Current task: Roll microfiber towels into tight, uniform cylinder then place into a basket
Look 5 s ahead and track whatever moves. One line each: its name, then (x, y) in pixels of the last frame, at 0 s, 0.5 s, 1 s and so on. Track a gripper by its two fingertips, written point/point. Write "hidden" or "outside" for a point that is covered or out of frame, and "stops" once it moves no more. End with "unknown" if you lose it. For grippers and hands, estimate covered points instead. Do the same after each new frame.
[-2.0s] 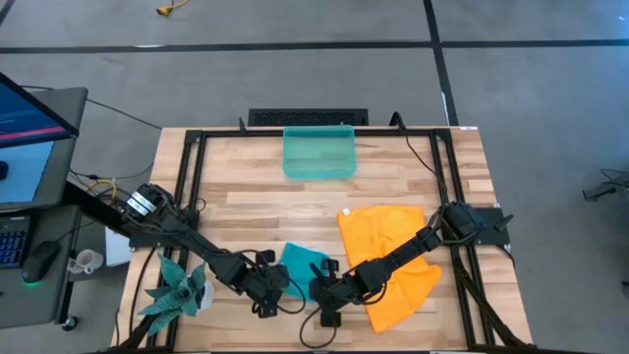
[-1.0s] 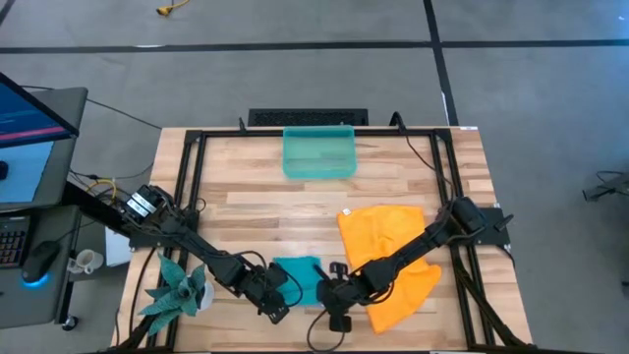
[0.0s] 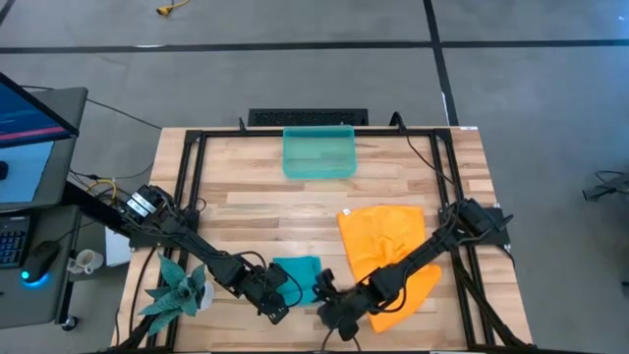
robot's left gripper: (278, 298)/(282, 305) (278, 298)/(282, 305) (280, 298)/(284, 305) (282, 295)/(286, 303) (284, 291)/(288, 299) (285, 289)/(288, 298) (282, 292)/(283, 303) (286, 310)/(285, 321) (287, 306)/(285, 315) (282, 291)/(282, 300) (279, 286)/(280, 290)
robot's right gripper: (317, 314)/(312, 301) (316, 307)/(312, 295) (316, 301)/(313, 289) (319, 301)/(316, 289) (319, 298)/(318, 291) (319, 296)/(319, 296) (321, 298)/(321, 297) (321, 298)/(321, 297) (321, 298)/(321, 297) (321, 298)/(321, 297) (322, 303)/(322, 303)

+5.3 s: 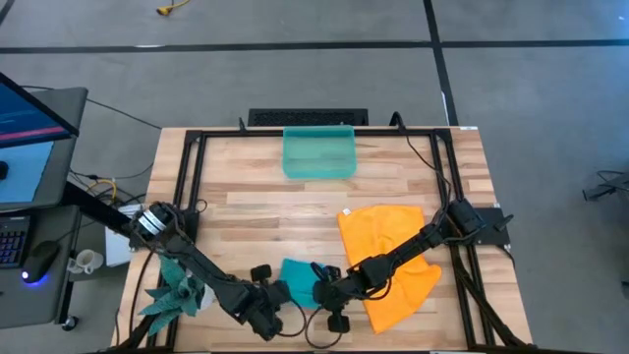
robot's left gripper: (276, 297)/(276, 298) (275, 297)/(276, 298) (276, 290)/(277, 291) (276, 289)/(277, 290) (276, 289)/(277, 290) (276, 291)/(277, 292) (275, 289)/(279, 295) (269, 278)/(272, 287) (280, 297)/(280, 308) (279, 283)/(281, 294) (274, 290)/(277, 299)
robot's right gripper: (324, 313)/(324, 313) (322, 322)/(322, 321) (323, 316)/(323, 311) (323, 325)/(322, 316) (306, 303)/(305, 296) (314, 300)/(314, 296) stops

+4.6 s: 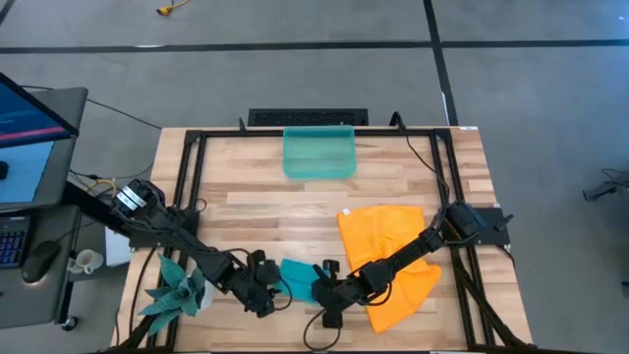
robot's left gripper: (277, 281)/(279, 291) (272, 292)/(276, 300) (277, 294)/(279, 303) (286, 289)/(289, 299) (284, 287)/(288, 295) (282, 289)/(288, 295) (283, 288)/(289, 293) (284, 287)/(290, 293) (285, 287)/(290, 294) (285, 288)/(288, 298) (281, 291)/(279, 302)

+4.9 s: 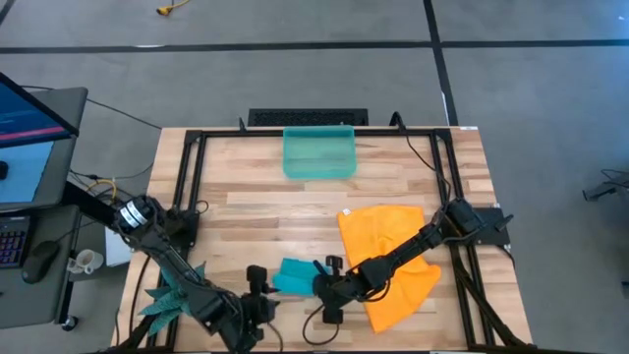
teal microfiber towel: (299, 278) (298, 278) (297, 278) (297, 278) (299, 284) (300, 292) (300, 298) (300, 305) (299, 303) (298, 299) (297, 294)
robot's left gripper: (281, 289)/(280, 300) (284, 291)/(282, 301) (284, 286)/(283, 296) (283, 280)/(283, 289) (282, 286)/(282, 287) (272, 313)/(272, 313) (271, 304)/(271, 304) (272, 319)/(272, 319) (271, 311)/(271, 311) (272, 310)/(272, 310) (272, 306)/(272, 306)
robot's right gripper: (320, 292)/(320, 290) (318, 294)/(318, 293) (318, 296)/(318, 295) (318, 297)/(318, 296) (319, 305)/(319, 304) (318, 323)/(318, 322) (321, 329)/(321, 328) (324, 336)/(324, 335) (320, 315)/(320, 314) (318, 311)/(318, 310) (313, 302)/(313, 301)

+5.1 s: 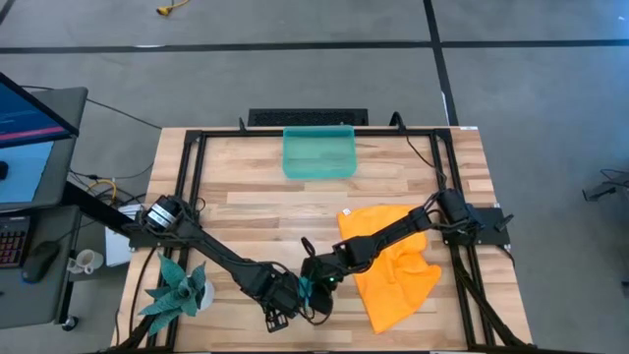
teal microfiber towel: (297, 293) (294, 283) (290, 271) (289, 271) (287, 270) (286, 269) stops
robot's left gripper: (271, 305)/(271, 305) (270, 300)/(270, 300) (273, 294)/(273, 294) (273, 293)/(273, 293) (273, 290)/(274, 296) (271, 287)/(272, 297) (280, 284)/(283, 294) (272, 273)/(276, 282) (269, 272)/(273, 281) (275, 277)/(278, 285) (269, 270)/(273, 277)
robot's right gripper: (311, 298)/(311, 297) (307, 289)/(307, 288) (303, 270)/(303, 270) (303, 267)/(303, 267) (303, 266)/(303, 266) (303, 266)/(304, 266) (303, 267)/(304, 267) (304, 270)/(304, 269) stops

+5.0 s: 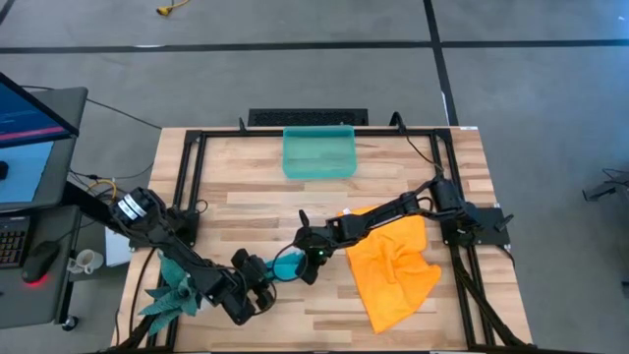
robot's right gripper: (302, 273)/(303, 272) (301, 272)/(302, 269) (299, 267)/(300, 264) (300, 269)/(302, 262) (300, 260)/(301, 250) (299, 284)/(295, 272) (297, 283)/(294, 272) (298, 272)/(298, 266) stops

